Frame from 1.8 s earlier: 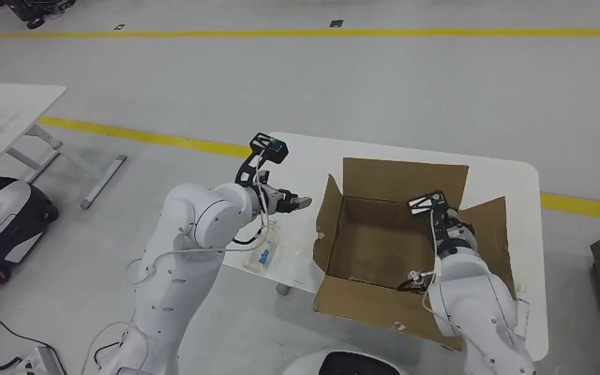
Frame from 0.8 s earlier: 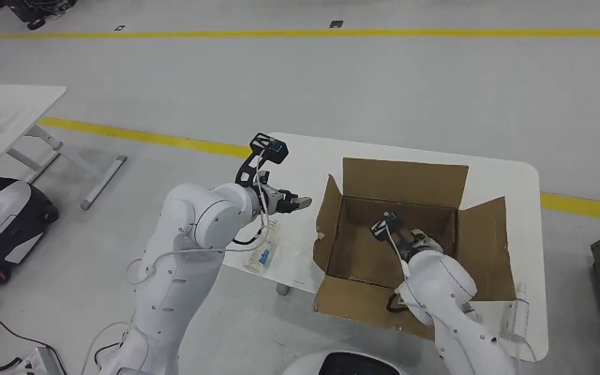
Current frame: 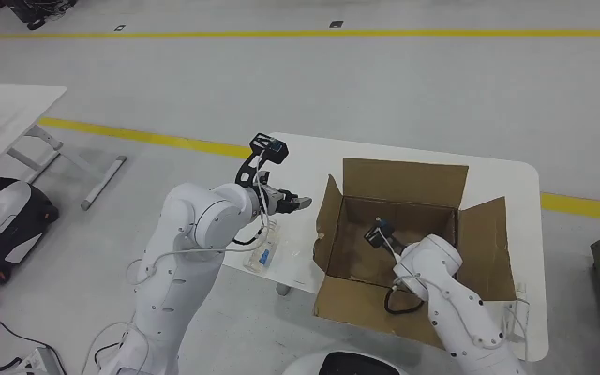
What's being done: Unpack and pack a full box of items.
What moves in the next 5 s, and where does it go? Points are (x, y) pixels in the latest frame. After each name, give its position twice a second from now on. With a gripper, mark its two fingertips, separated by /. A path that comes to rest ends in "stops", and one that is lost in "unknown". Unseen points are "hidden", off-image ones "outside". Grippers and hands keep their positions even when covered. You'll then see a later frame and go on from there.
round metal flange: hidden (417, 281) (417, 281) hidden hidden hidden hidden hidden (453, 277) (494, 282) (545, 287)
robot's right gripper: (409, 257)/(409, 256) (415, 274)/(415, 274) (411, 282)/(425, 268) (410, 289)/(430, 269) (410, 288)/(427, 272) (410, 289)/(425, 274) (413, 281)/(419, 275) (399, 251)/(406, 245) (430, 253)/(441, 248) (464, 270)/(477, 266) (507, 268)/(522, 265)

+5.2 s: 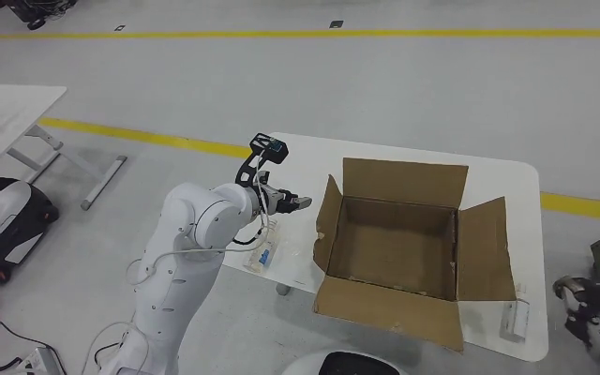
round metal flange: (565, 289) (535, 309) (503, 306) (504, 310) (499, 312) (488, 310) (481, 309) stops
robot's right gripper: (563, 289)/(580, 289) (531, 306)/(544, 305) (486, 303)/(497, 302) (519, 317)/(531, 319) (489, 312)/(499, 315) (478, 305)/(488, 308) (474, 305)/(491, 309) (468, 287)/(510, 295) (540, 268)/(541, 268) (573, 245)/(574, 245) (583, 230)/(584, 230)

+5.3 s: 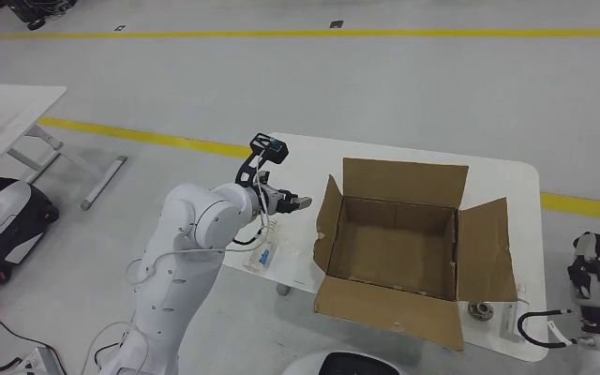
clear plastic water bottle: (263, 247) (263, 247) (263, 247) (263, 247) (263, 247) (263, 247) (265, 238) (268, 217) (271, 195) (279, 189) (320, 182)
robot's left gripper: (264, 179)/(313, 204) (264, 179)/(313, 204) (237, 203)/(281, 231) (229, 229)/(271, 254) (237, 237)/(279, 253) (241, 240)/(280, 255) (242, 246)/(278, 258) (252, 249)/(269, 256) (248, 208)/(268, 214) (275, 196)/(294, 207) (301, 185)/(319, 198)

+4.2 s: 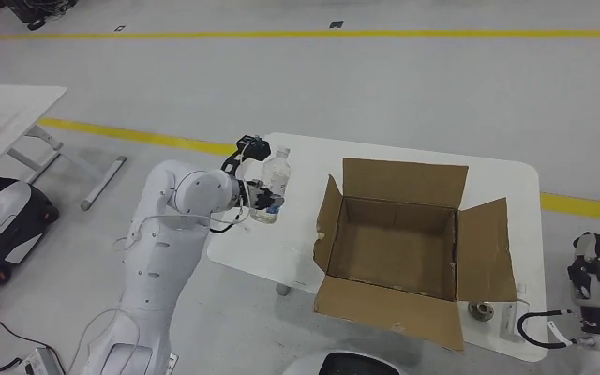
clear plastic water bottle: (272, 187) (284, 190) (343, 179) (379, 200) (387, 211) (383, 237) (380, 240) (374, 249) (367, 252) stops
robot's left gripper: (262, 192)/(282, 201) (275, 196)/(295, 207) (337, 184)/(355, 202) (374, 211)/(394, 225) (375, 218)/(395, 231) (371, 246)/(396, 250) (368, 249)/(392, 252) (363, 258)/(387, 260) (355, 258)/(379, 259) (341, 257)/(384, 260) (353, 231)/(405, 238)

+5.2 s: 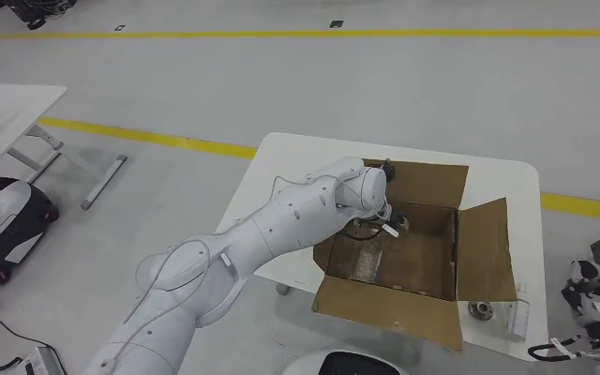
robot's left gripper: (359, 217)/(412, 229) (363, 218)/(417, 232) (362, 185)/(409, 219) (363, 183)/(409, 220) (356, 173)/(387, 227) (350, 176)/(377, 233) stops
robot's right gripper: (569, 260)/(570, 260) (556, 272)/(557, 272) (540, 298)/(541, 298) (536, 299)/(536, 299) (550, 318)/(551, 318) (522, 318)/(576, 324) (523, 312)/outside (509, 310)/(585, 319) (512, 310)/(554, 316) (507, 316)/(547, 323) (507, 318)/(542, 325)

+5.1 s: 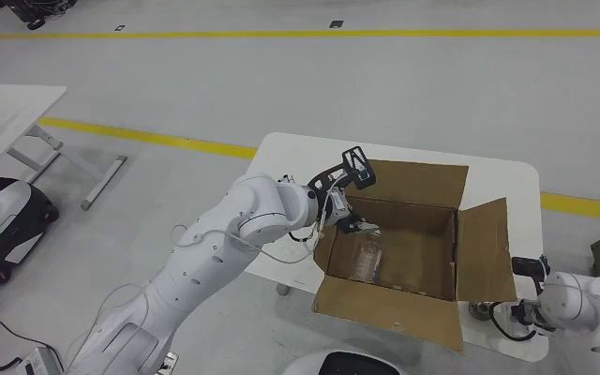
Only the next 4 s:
white spray bottle: (518, 312) (518, 312) (518, 312) (518, 312) (518, 312) (518, 312) (515, 294) (511, 275) (508, 261)
robot's left gripper: (350, 176)/(377, 233) (350, 176)/(377, 233) (350, 176)/(377, 233) (350, 176)/(377, 233) (350, 176)/(377, 233) (350, 176)/(377, 233) (350, 176)/(377, 233) (350, 176)/(377, 233) (327, 156)/(363, 210)
robot's right gripper: (507, 318)/(541, 324) (520, 320)/(531, 322) (511, 316)/(540, 320) (507, 318)/(548, 324) (502, 318)/(546, 324) (511, 319)/(532, 322) (530, 300)/(544, 303) (574, 276)/(589, 279) (480, 267)/(491, 265)

